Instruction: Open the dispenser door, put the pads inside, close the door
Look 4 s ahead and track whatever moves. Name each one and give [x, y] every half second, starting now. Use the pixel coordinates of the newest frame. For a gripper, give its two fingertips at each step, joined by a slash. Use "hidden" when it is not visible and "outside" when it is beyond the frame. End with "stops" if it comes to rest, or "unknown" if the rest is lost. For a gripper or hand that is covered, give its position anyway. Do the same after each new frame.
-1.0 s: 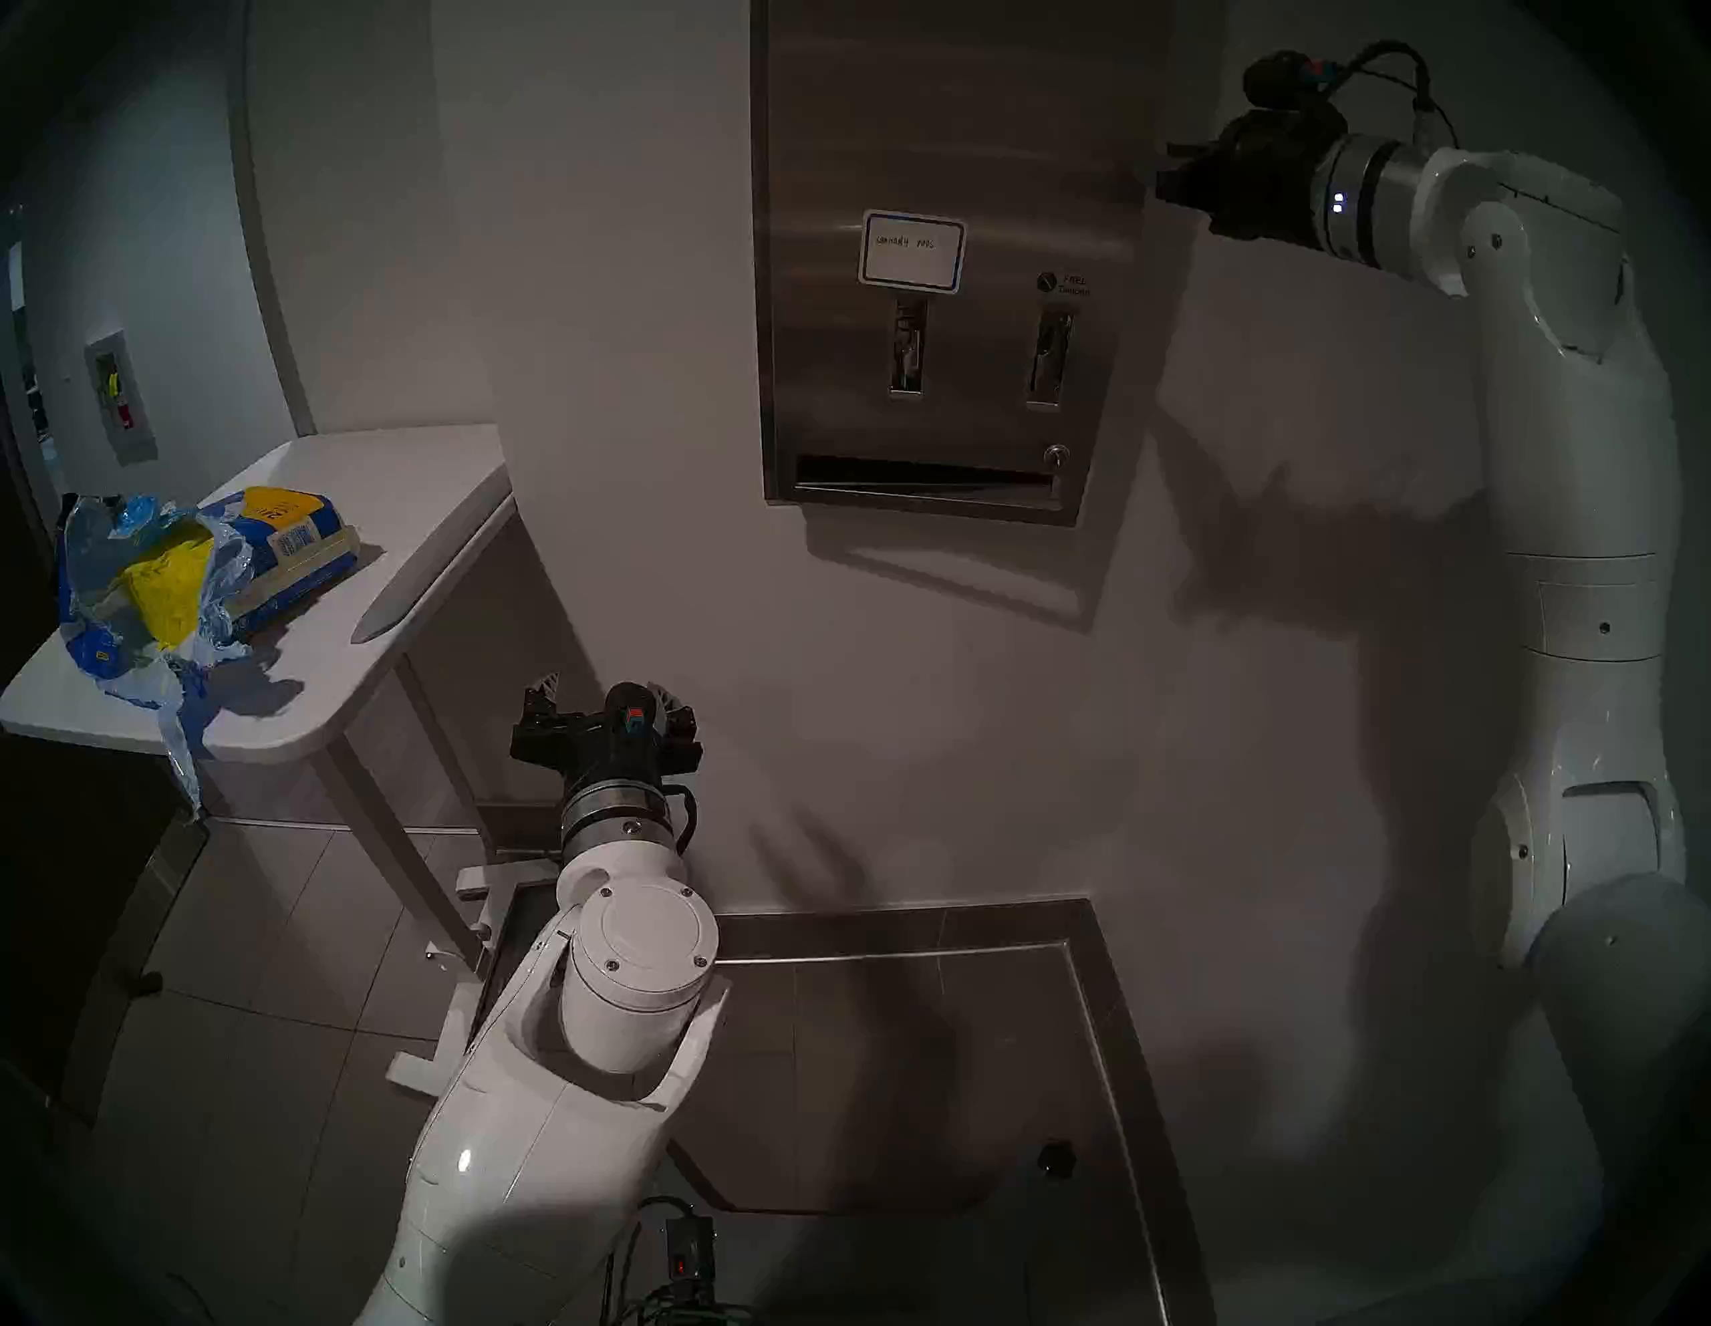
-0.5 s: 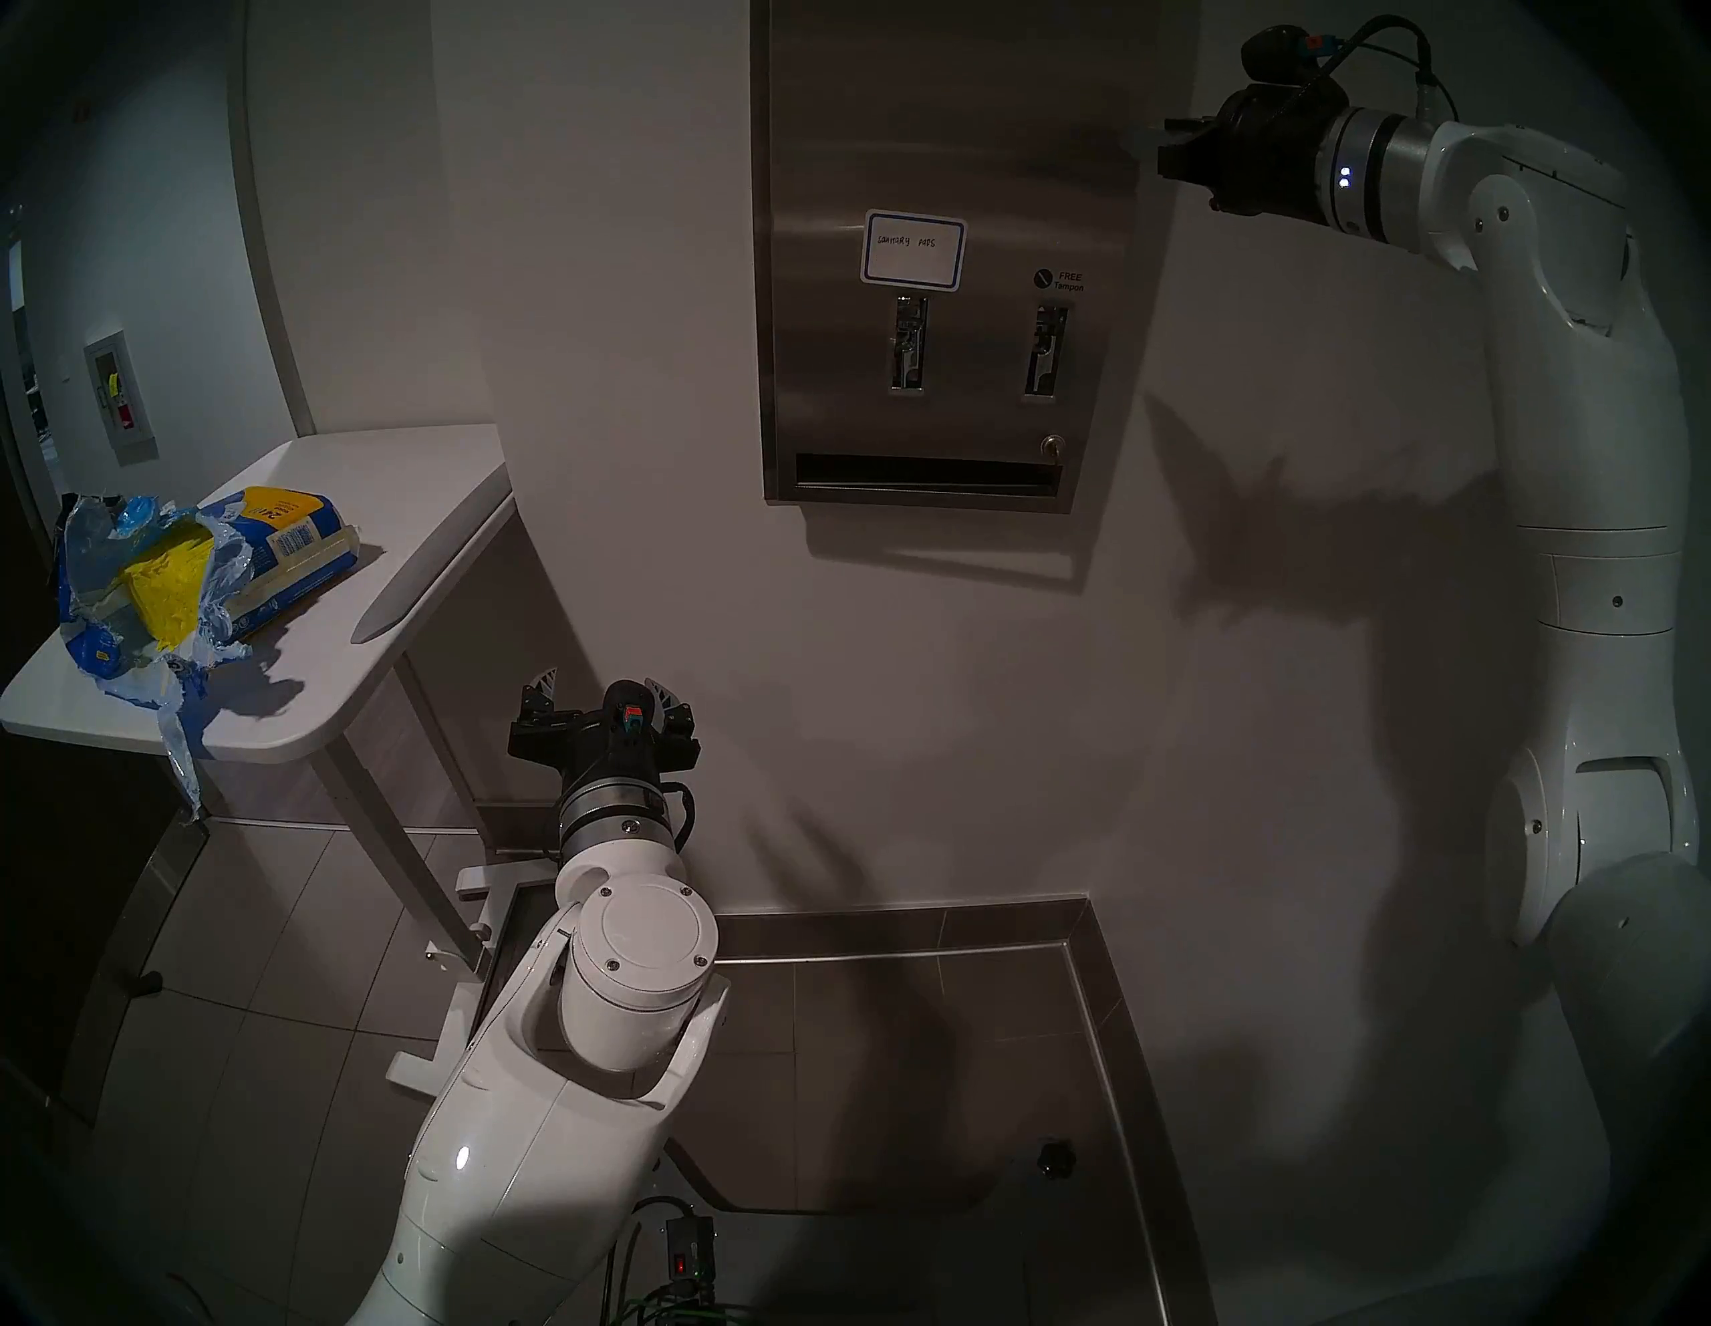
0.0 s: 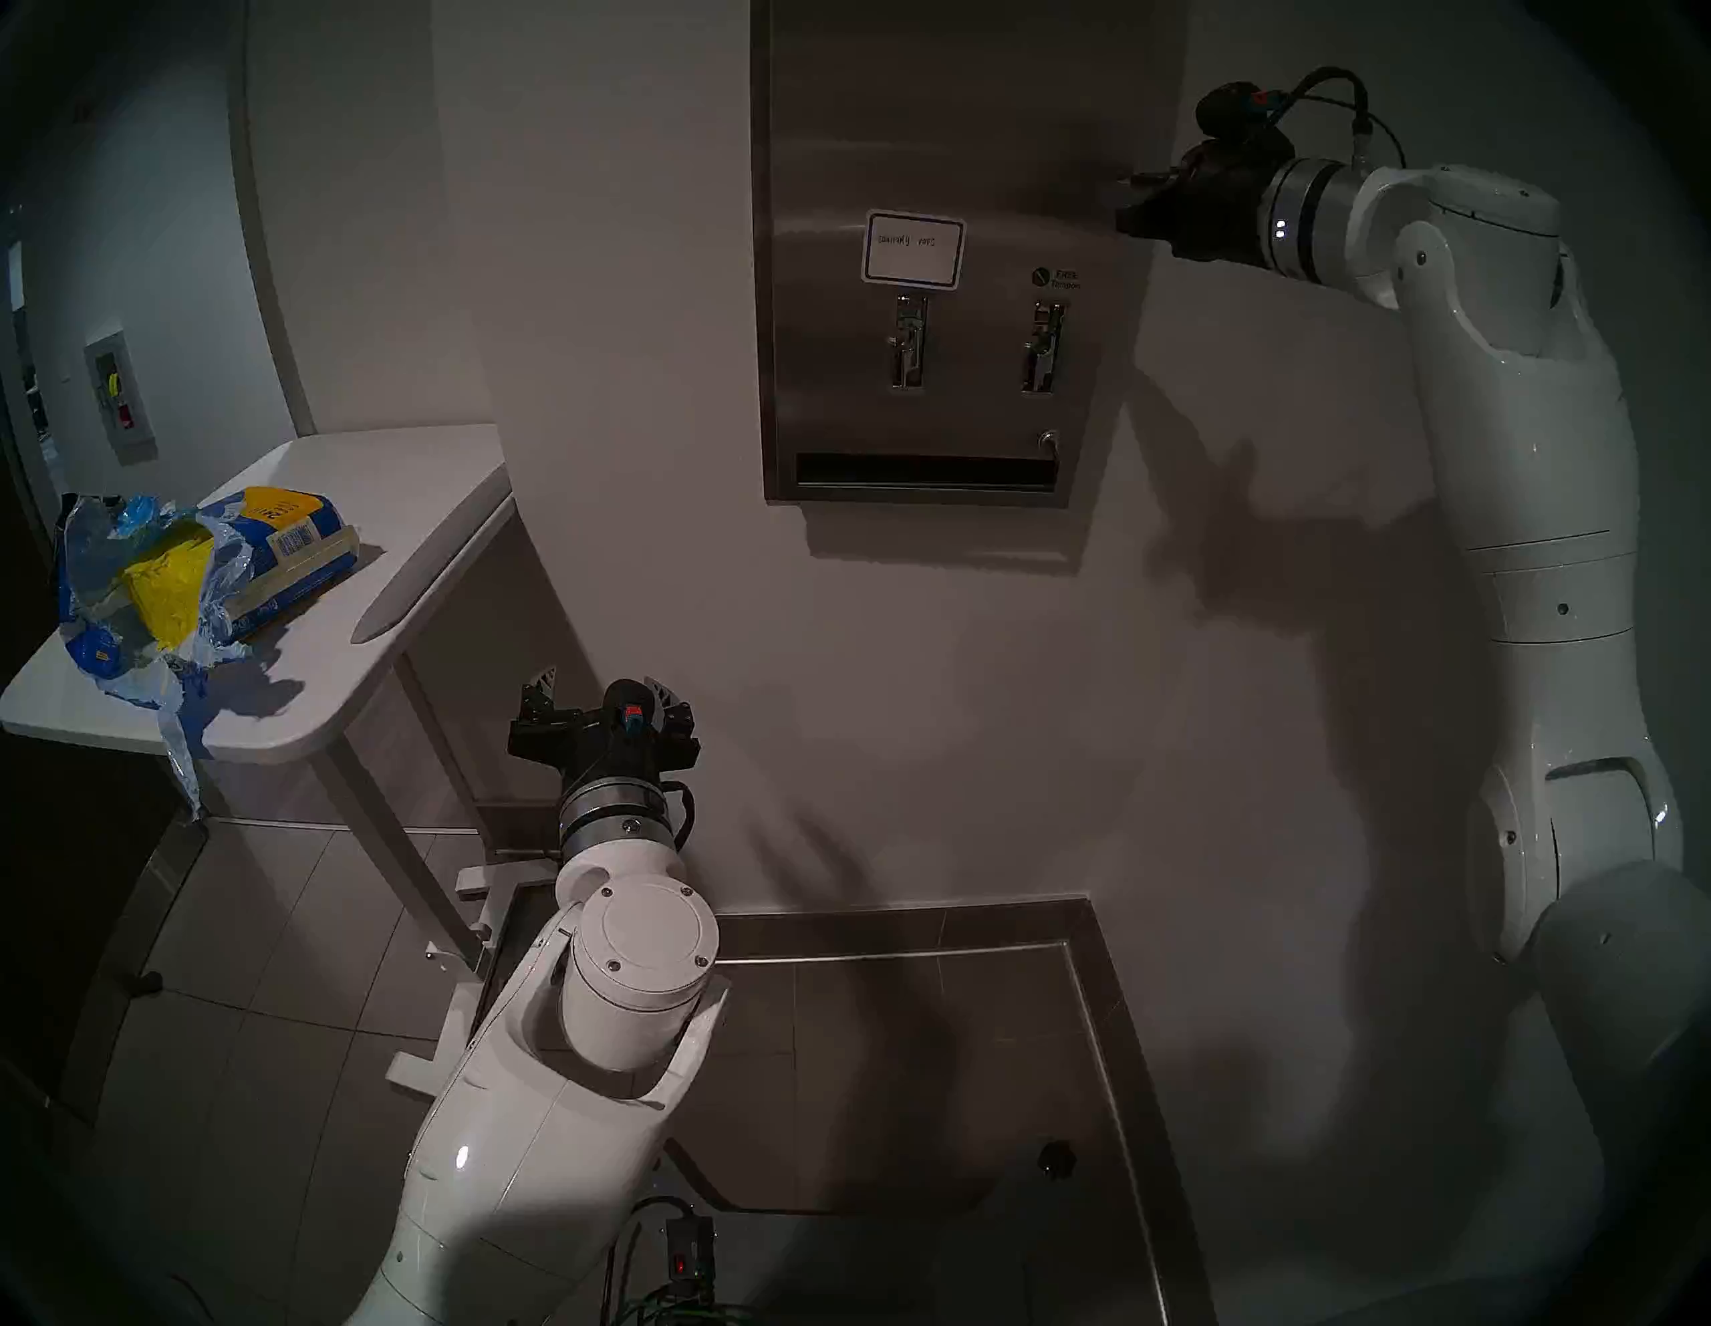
robot's right gripper: [1143, 188]/[1141, 189] [1138, 207]/[1136, 208] [1137, 252]/[1135, 253] [1144, 254]/[1143, 254] [1219, 272]/[1218, 272] [1260, 374]/[1258, 375] [1277, 462]/[1275, 462] [1252, 522]/[1250, 522] [1239, 534]/[1237, 534]

